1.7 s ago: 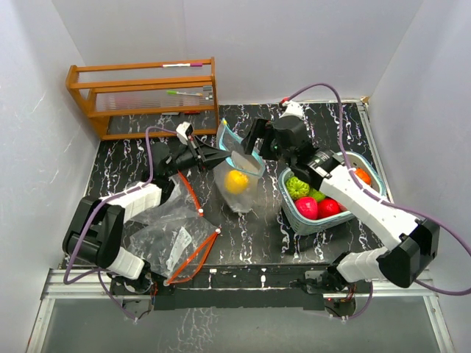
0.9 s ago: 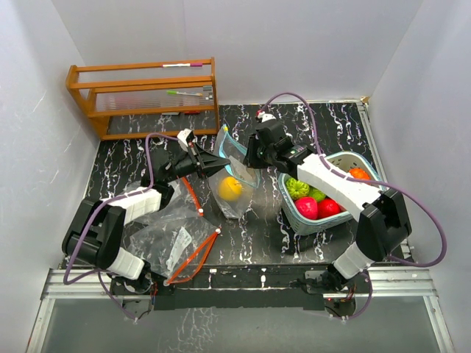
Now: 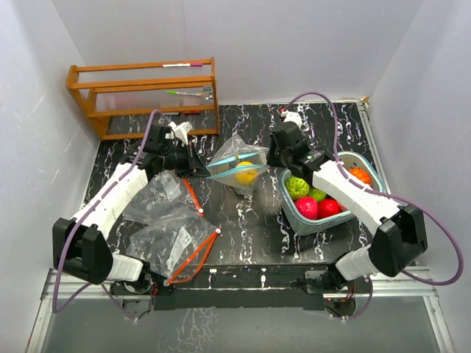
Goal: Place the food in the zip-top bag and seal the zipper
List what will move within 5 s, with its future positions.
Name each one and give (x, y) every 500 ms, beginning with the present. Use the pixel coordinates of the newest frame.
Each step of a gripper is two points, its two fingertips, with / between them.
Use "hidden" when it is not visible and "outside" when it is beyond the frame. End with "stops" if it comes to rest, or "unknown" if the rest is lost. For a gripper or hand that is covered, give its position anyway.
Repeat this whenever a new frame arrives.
clear bag with blue zipper: (239, 165) (230, 159) (220, 160) (216, 164) (218, 164) (222, 163) (226, 161) (225, 163) (225, 165) (226, 166) (227, 169)
yellow-orange citrus fruit: (246, 172) (228, 172) (212, 172) (207, 173) (209, 174) (214, 174) (220, 174) (219, 175) (218, 176) stops
peach: hidden (316, 179) (316, 179) (316, 179) hidden hidden (264, 147) (242, 163) (232, 170) (231, 173) (232, 176)
robot's left gripper: (208, 174)/(208, 174) (210, 158)/(210, 158) (210, 151)/(210, 151) (212, 155)/(212, 155) (213, 155)/(213, 155) (214, 154)/(214, 154) (215, 153)/(215, 153) (216, 155)/(216, 154) (216, 155)/(216, 155) (216, 157)/(217, 157) (218, 159)/(218, 159)
robot's right gripper: (269, 156)/(272, 156) (260, 154)/(285, 155) (288, 155)/(317, 161) (305, 165)/(335, 173) (309, 177)/(335, 184) (308, 165)/(332, 170) (243, 159)/(262, 157) (225, 166)/(244, 164) (223, 157)/(248, 155) (296, 151)/(325, 160) (342, 170)/(369, 186)

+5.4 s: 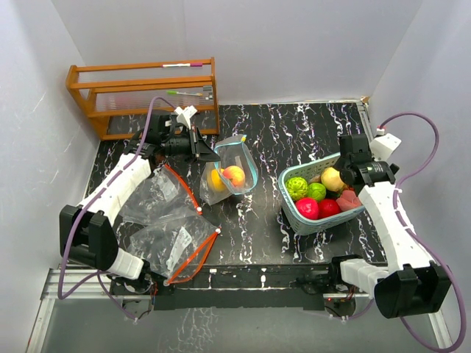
small orange pumpkin: hidden hidden hidden (333, 157) (289, 155) (240, 153) (223, 161) (220, 168) stops
pale yellow pear: (333, 179) (333, 179) (333, 180) (333, 180) (333, 180) (333, 180) (333, 180) hidden (333, 180) (335, 177) (337, 163)
robot's right gripper: (350, 168)/(375, 185) (348, 173)/(371, 191) (352, 174)/(370, 189) (330, 155)/(350, 167) (244, 160)/(262, 159) (230, 155)/(249, 155) (224, 153)/(248, 153) (295, 152)/(324, 163) (327, 176)/(354, 189) (326, 174)/(351, 186) (333, 156)/(355, 165)

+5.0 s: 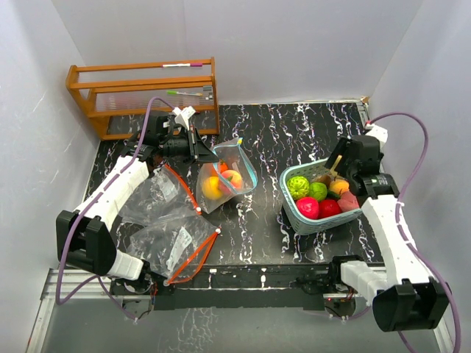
yellow-orange citrus fruit: (213, 188) (213, 188) (213, 188) (212, 189) (213, 191) (214, 191) (220, 193) (209, 199) (222, 199) (228, 199) (225, 197)
peach: (230, 181) (230, 181) (230, 181) (229, 183) (230, 182) (231, 180) (228, 185) (217, 193) (227, 194) (232, 194) (228, 192)
small orange pumpkin: (219, 170) (219, 170) (219, 170) (219, 173) (219, 175) (220, 174) (226, 169) hidden hidden (228, 177) (224, 175)
pale yellow pear: (341, 163) (286, 156) (248, 160) (227, 168) (221, 164) (219, 160) (221, 165) (211, 174) (219, 175) (222, 175) (218, 174)
clear bag with orange zipper: (161, 197) (161, 197) (161, 197) (161, 197) (161, 197) (161, 197) (161, 197) (146, 202) stops
robot's left gripper: (218, 159)/(218, 159) (218, 159)/(218, 159) (218, 159)/(218, 159) (217, 159)/(218, 159) (217, 158)/(218, 158) (216, 153)/(216, 153) (208, 158)/(208, 158) (221, 154)/(222, 154) (223, 158)/(224, 158) (214, 161)/(215, 161) (212, 156)/(212, 156)
robot's right gripper: (333, 159)/(355, 169) (279, 153)/(298, 155) (231, 162)/(250, 159) (218, 160)/(241, 157) (235, 159)/(259, 157) (246, 173)/(254, 173) (247, 142)/(249, 142) (232, 168)/(233, 168) (233, 165)/(235, 165) (267, 159)/(272, 160) (289, 162)/(319, 169)

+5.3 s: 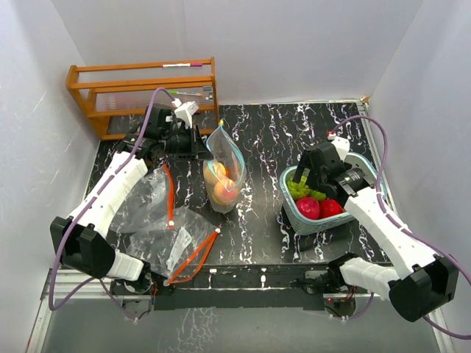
bumpy green custard apple: (298, 187) (298, 187) (297, 188) (270, 176) (242, 164) (231, 162) (233, 167) (235, 170) (234, 172) (234, 174) (235, 176)
robot's left gripper: (213, 157)/(213, 157) (214, 157)/(214, 157) (214, 157)/(214, 157) (214, 157)/(214, 157) (215, 156)/(215, 156) (215, 157)/(215, 157) (214, 157)/(214, 157) (218, 158)/(218, 158) (219, 160)/(219, 160) (218, 159)/(218, 159) (225, 159)/(225, 159)
robot's right gripper: (299, 177)/(326, 186) (290, 177)/(315, 185) (294, 180)/(310, 185) (286, 153)/(303, 157) (227, 156)/(241, 154) (223, 149)/(240, 149) (223, 142)/(247, 141) (256, 149)/(284, 151) (241, 167)/(266, 166) (243, 164)/(246, 164) (229, 158)/(231, 157)

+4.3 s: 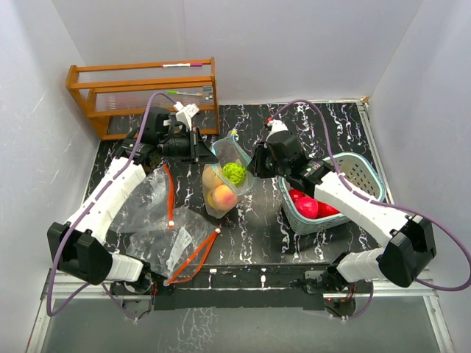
peach: (224, 197) (224, 198) (224, 200) (224, 201) (223, 199) (223, 199) (223, 199) (223, 199) (223, 199) (227, 196) (235, 189)
robot's left gripper: (218, 160)/(218, 160) (224, 158)/(224, 158) (225, 161)/(225, 161) (221, 175)/(221, 175) (222, 171)/(222, 171) (222, 171)/(222, 171) (222, 171)/(222, 170) (222, 170)/(222, 170) (222, 170)/(223, 169) (200, 160)/(218, 166) (204, 143)/(217, 158)
robot's right gripper: (248, 167)/(252, 167) (229, 158)/(232, 158) (225, 164)/(241, 162) (239, 158)/(262, 156) (228, 145)/(250, 147) (222, 141)/(239, 146) (227, 144)/(242, 149) (227, 142)/(243, 146) (235, 144)/(237, 144) (247, 133)/(248, 133) (232, 123)/(234, 122)

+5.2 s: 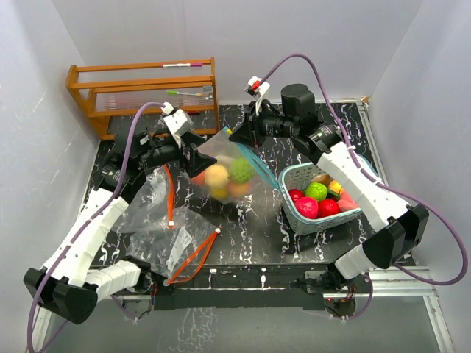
clear bag with blue zipper: (229, 168) (236, 177) (230, 188) (230, 187) (229, 189) (225, 196) stops
yellow-orange citrus fruit: (219, 190) (232, 192) (226, 209) (226, 203) (224, 204) (220, 212) stops
peach: (238, 186) (248, 192) (245, 204) (244, 201) (243, 202) (239, 208) stops
small orange pumpkin: (199, 175) (211, 174) (202, 194) (202, 190) (200, 193) (196, 202) stops
pale yellow pear: (216, 176) (225, 179) (221, 196) (220, 194) (219, 196) (217, 204) stops
bumpy green custard apple: (240, 170) (247, 179) (245, 187) (245, 186) (243, 189) (240, 195) stops
robot's left gripper: (205, 141)/(216, 158) (212, 142)/(220, 160) (222, 148)/(226, 164) (231, 161)/(231, 161) (225, 162)/(225, 163) (224, 177)/(224, 177) stops
robot's right gripper: (229, 137)/(230, 136) (229, 152)/(229, 151) (228, 156)/(229, 154) (229, 158)/(230, 157) (230, 160)/(234, 150) (232, 167)/(237, 143) (225, 176)/(228, 158) (220, 173)/(222, 155) (218, 173)/(221, 158) (218, 168)/(220, 161) (225, 176)/(227, 170)

